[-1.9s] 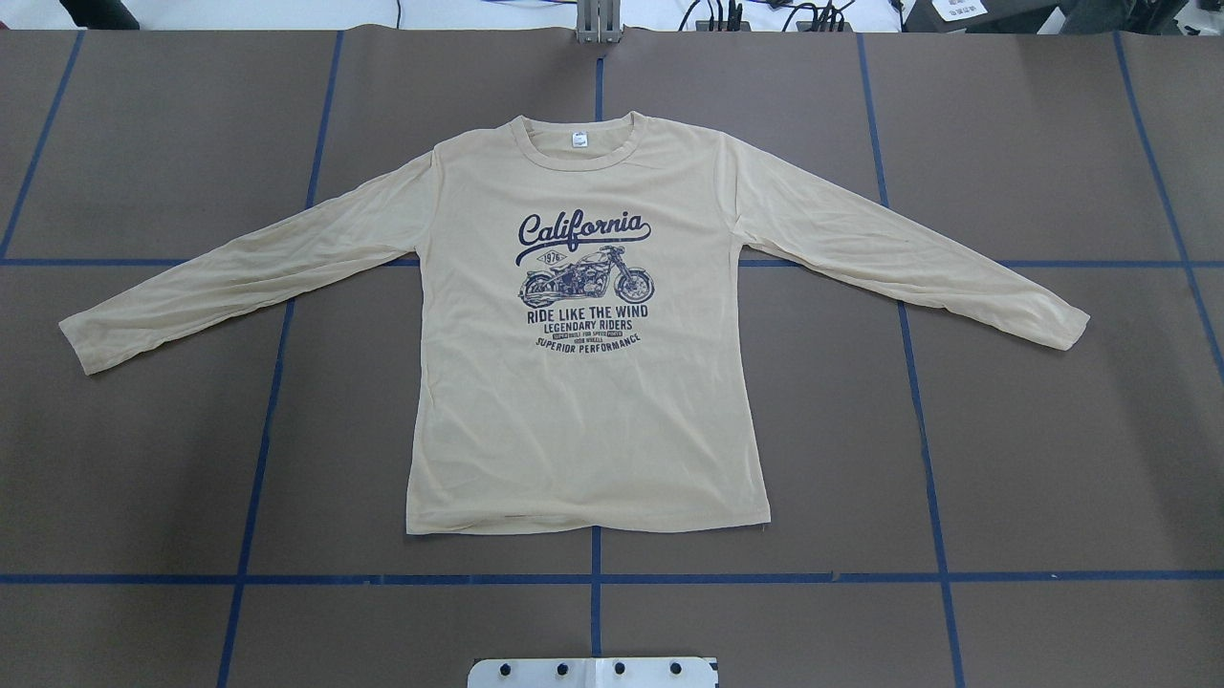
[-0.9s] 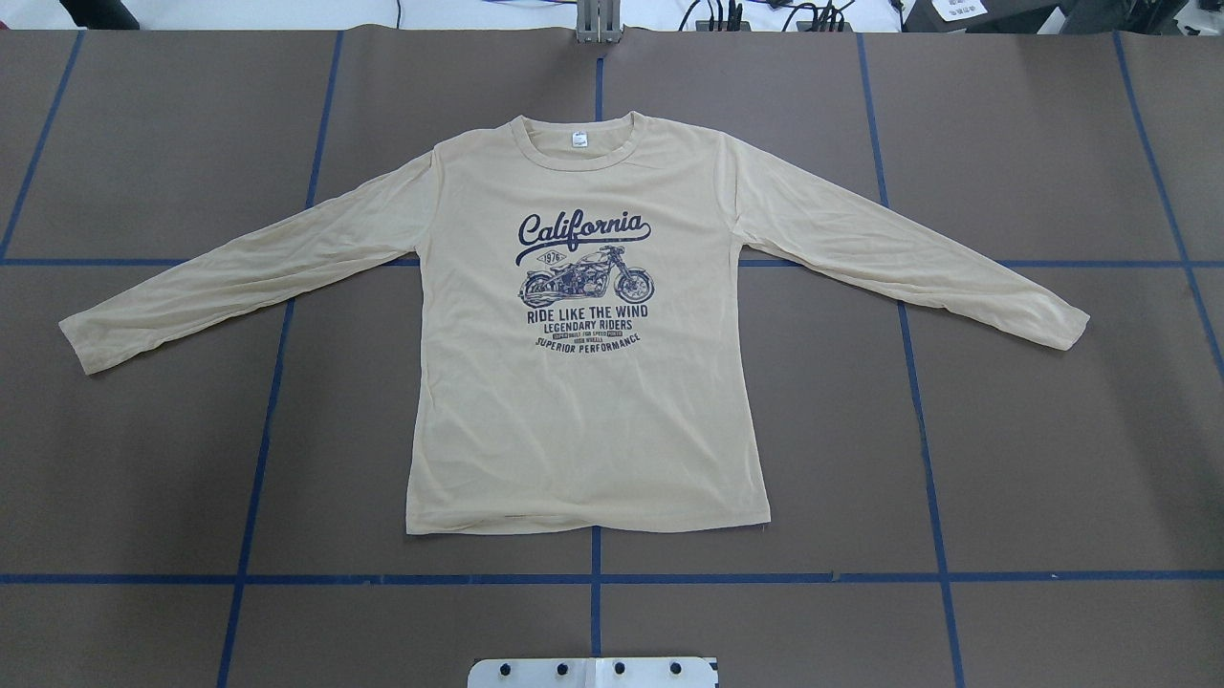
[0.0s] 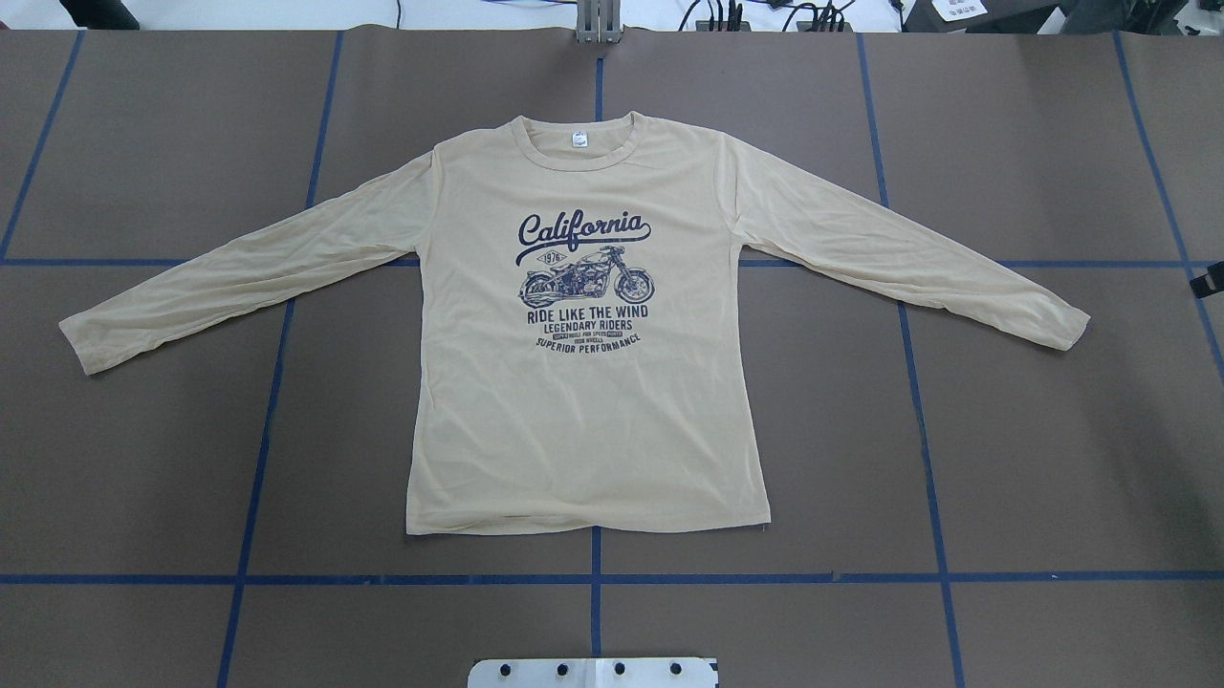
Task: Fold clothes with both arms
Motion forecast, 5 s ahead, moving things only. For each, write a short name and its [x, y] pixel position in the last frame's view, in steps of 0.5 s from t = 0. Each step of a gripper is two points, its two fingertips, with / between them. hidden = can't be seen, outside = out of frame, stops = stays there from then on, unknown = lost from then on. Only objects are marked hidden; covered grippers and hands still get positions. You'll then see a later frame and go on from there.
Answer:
cream long-sleeve shirt: [581, 313] [581, 313] [581, 313] [581, 313] [581, 313] [581, 313] [581, 313] [581, 313] [578, 313] [570, 312] [555, 312]
robot's right gripper: [1194, 290]/outside [1101, 322]/[1166, 313] [1081, 325]/[1138, 315] [1059, 322]/[1110, 313] [1049, 323]/[1098, 314] [1052, 326]/[1094, 319] [1061, 323]/[1076, 321] [1055, 310]/[1056, 310] [1002, 259]/[1003, 259] [887, 186]/[889, 186] [693, 171]/[694, 171]

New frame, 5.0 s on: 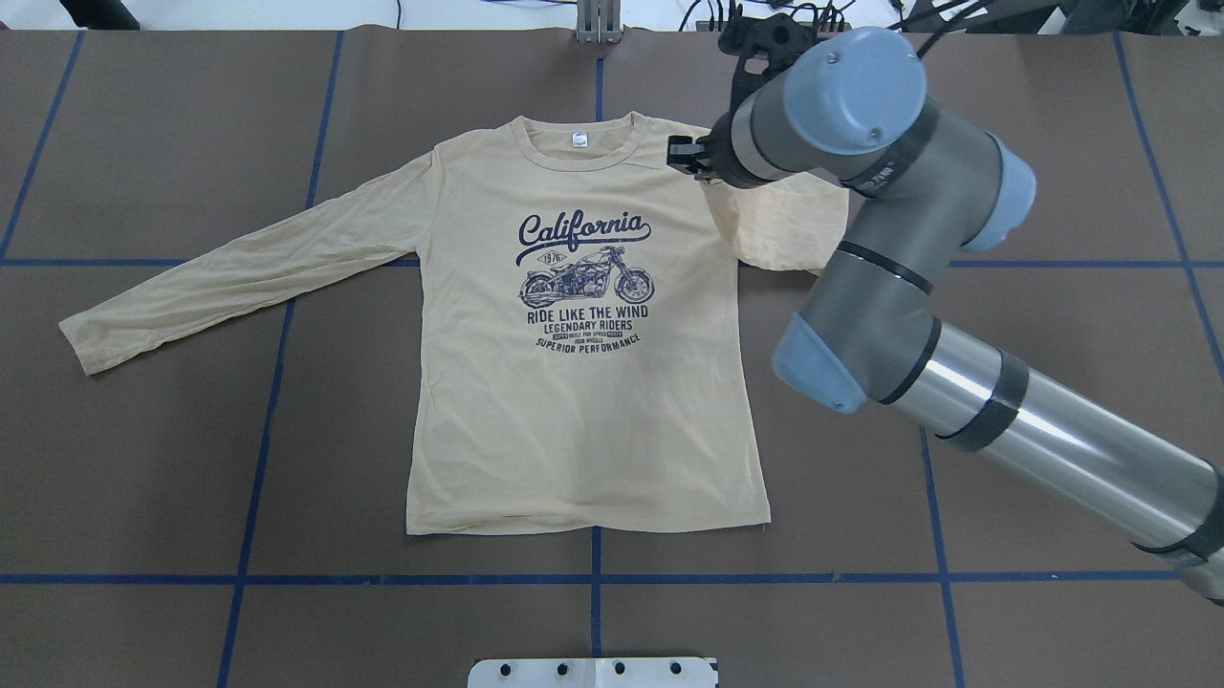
robot's left gripper: outside outside outside outside outside outside outside/[17, 263] [9, 299]/[65, 334] [39, 327]/[84, 359] [59, 338]/[94, 365] [74, 346]/[105, 371]
robot's right gripper: [695, 171]/[696, 171] [533, 148]/[534, 148] [440, 177]/[441, 177] [370, 171]/[419, 183] [347, 155]/[425, 180] [456, 169]/[534, 184] [666, 209]/[745, 209] [856, 243]/[935, 230] [945, 265]/[1024, 245] stops

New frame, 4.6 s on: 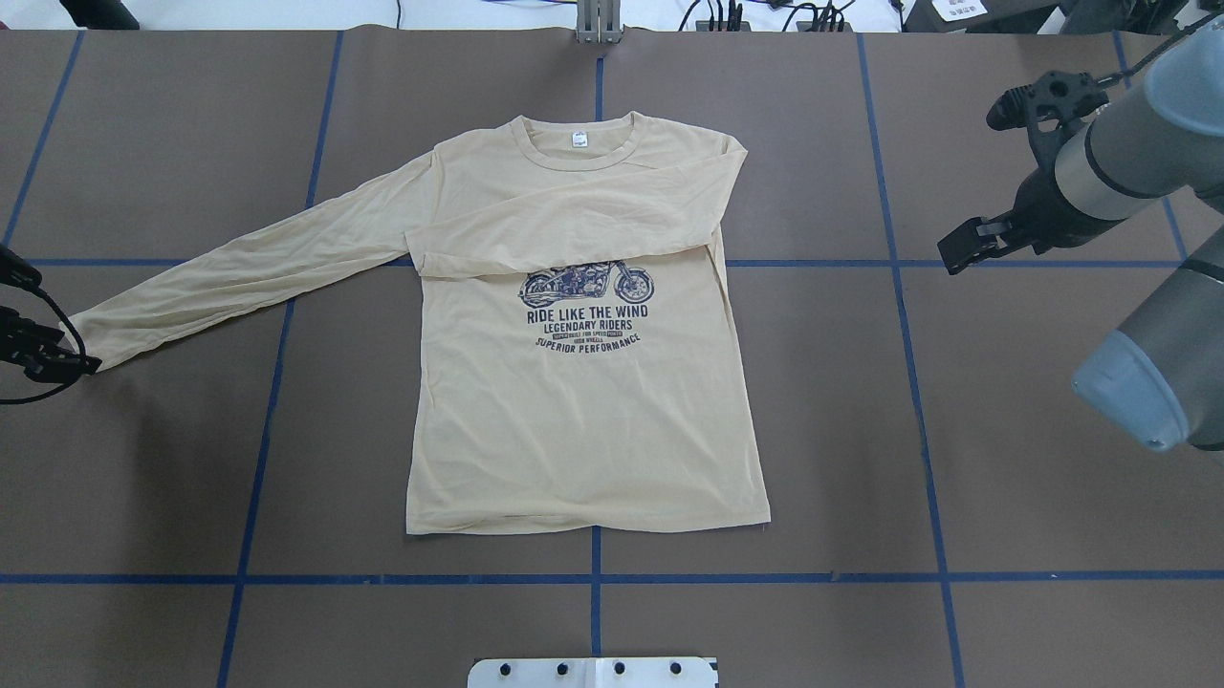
cream long-sleeve shirt: [539, 319] [539, 319] [539, 319] [539, 319] [546, 319] [560, 317] [572, 319] [579, 323] stops
robot's left gripper: [62, 339]/[96, 366] [76, 347]/[106, 372] [85, 354]/[102, 369] [91, 358]/[95, 361] [130, 323]/[131, 324] [239, 230]/[239, 230] [432, 183]/[433, 183] [648, 190]/[648, 190] [710, 217]/[743, 212] [657, 235]/[733, 232] [489, 305]/[564, 315]
robot's right gripper: [951, 267]/[1030, 247] [948, 268]/[1026, 249] [946, 268]/[1024, 250] [944, 268]/[1022, 249] [943, 267]/[1021, 248] [942, 265]/[1021, 246] [941, 263]/[1020, 245] [938, 261]/[1018, 244] [937, 260]/[1017, 244] [910, 253]/[991, 243] [793, 321]/[875, 324]

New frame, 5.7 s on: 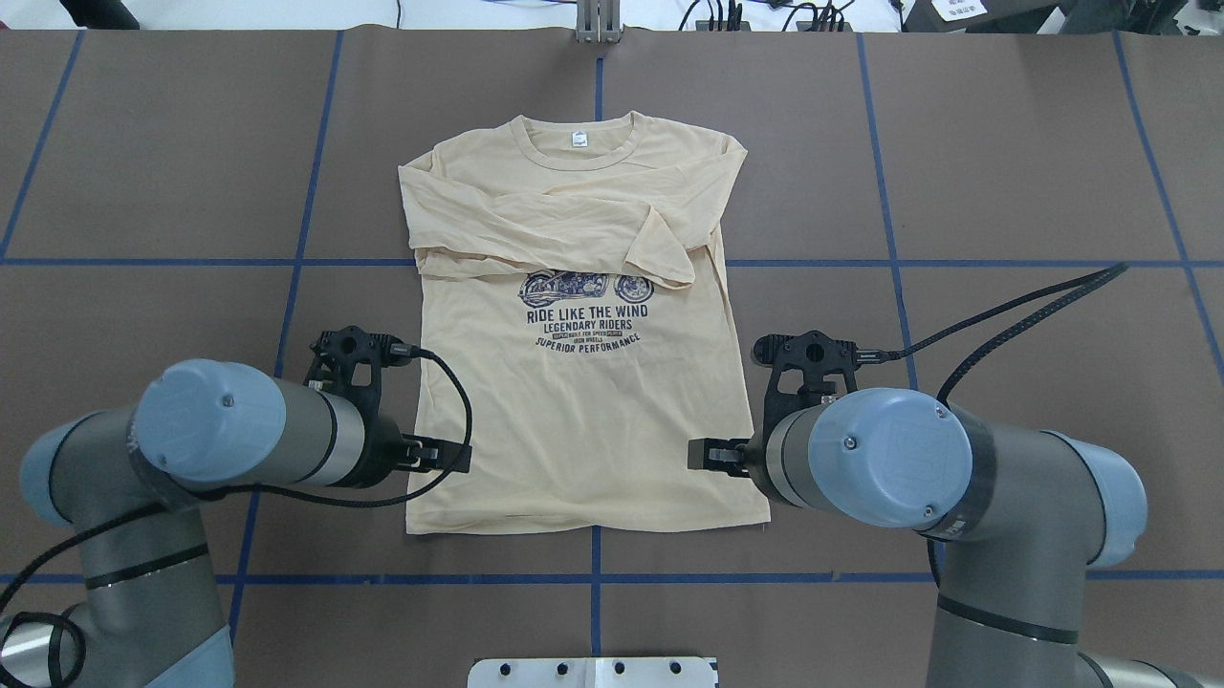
robot's left gripper: [393, 451]/[464, 459] [398, 499]/[462, 496] [414, 507]/[453, 505] [414, 511]/[441, 509] [411, 517]/[437, 516] [420, 523]/[423, 522] stops
robot's right gripper: [713, 458]/[795, 464] [710, 465]/[792, 471] [708, 466]/[790, 472] [707, 466]/[789, 472] [707, 466]/[789, 472] [709, 468]/[791, 474] [705, 475]/[782, 479] [730, 483]/[781, 485] [744, 500]/[779, 500] [746, 509]/[780, 508] [746, 513]/[780, 512]

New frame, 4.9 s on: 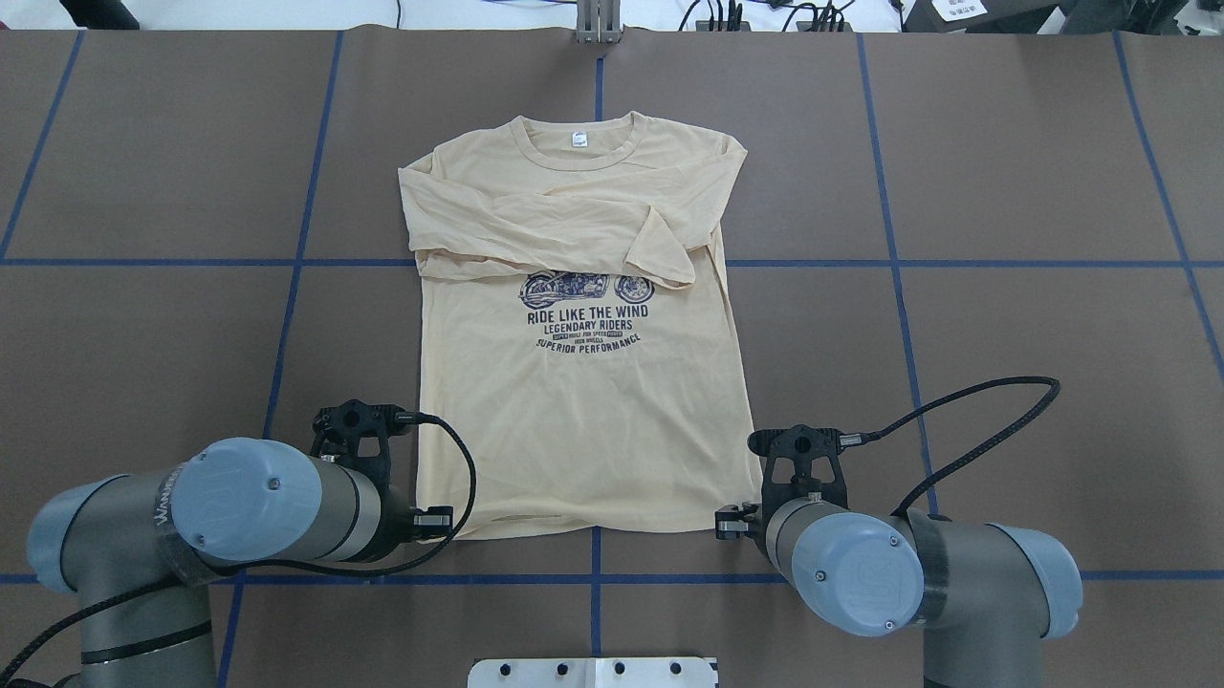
cream long-sleeve shirt: [581, 323] [581, 323] [587, 365] [592, 410] [597, 448] [598, 459] [599, 402] [597, 378] [598, 371] stops
robot's left gripper: [424, 528]/[426, 528] [424, 528]/[425, 528] [424, 527]/[425, 527] [425, 534]/[427, 534] [397, 643]/[399, 644] [402, 644]/[404, 644] [418, 449]/[420, 449] [399, 356]/[401, 356] [419, 324]/[420, 324] [439, 291]/[441, 291] [435, 269]/[436, 269]
robot's right gripper: [746, 512]/[780, 511] [746, 516]/[776, 515] [755, 512]/[756, 512] [756, 524]/[756, 524] [810, 637]/[811, 637] [805, 595]/[806, 595] [778, 425]/[779, 425] [780, 344]/[781, 344] [759, 301]/[759, 301] [759, 269]/[759, 269] [761, 250]/[762, 250]

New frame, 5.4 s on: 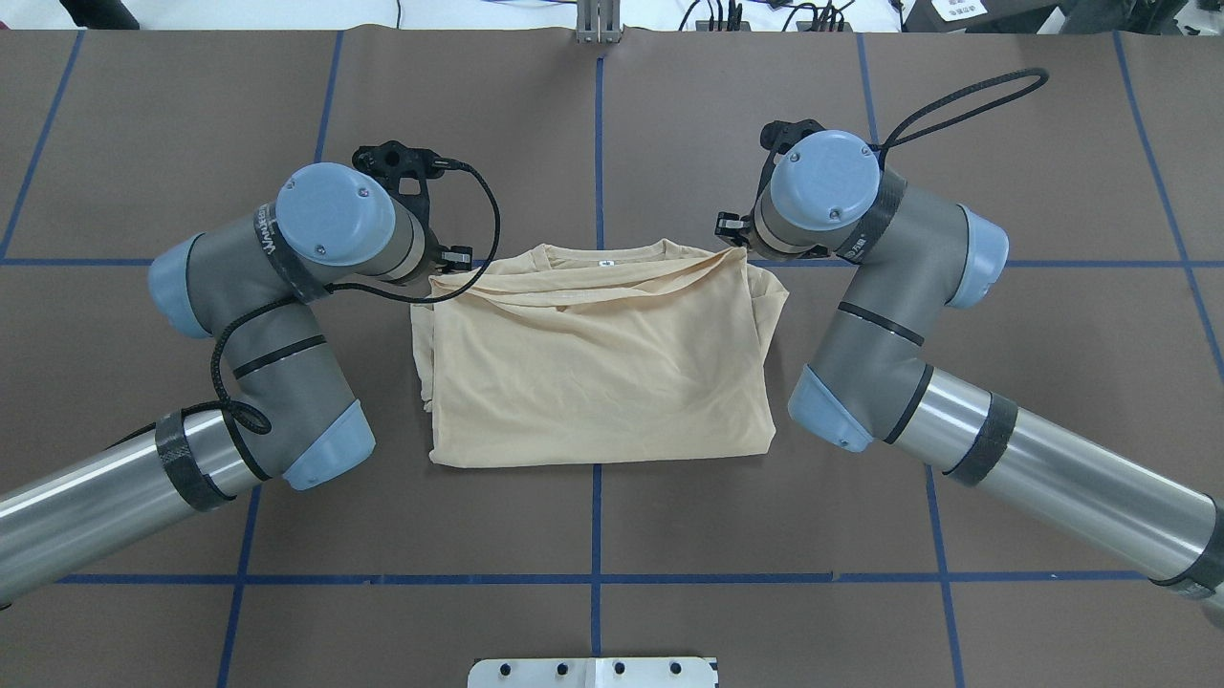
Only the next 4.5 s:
cream long-sleeve shirt: [599, 357] [599, 357] [599, 357] [599, 357] [599, 357] [599, 357] [587, 349] [552, 325] [516, 301] [501, 282]
robot's left gripper: [432, 266]/[438, 266] [407, 280]/[462, 289] [398, 372]/[468, 378] [413, 433]/[481, 439] [419, 443]/[477, 448] [436, 451]/[470, 455] [447, 444]/[448, 445] [397, 365]/[399, 366] [371, 213]/[372, 214] [380, 163]/[382, 164]
robot's right gripper: [754, 248]/[767, 250] [743, 234]/[805, 242] [830, 238]/[901, 238] [857, 238]/[928, 235] stops

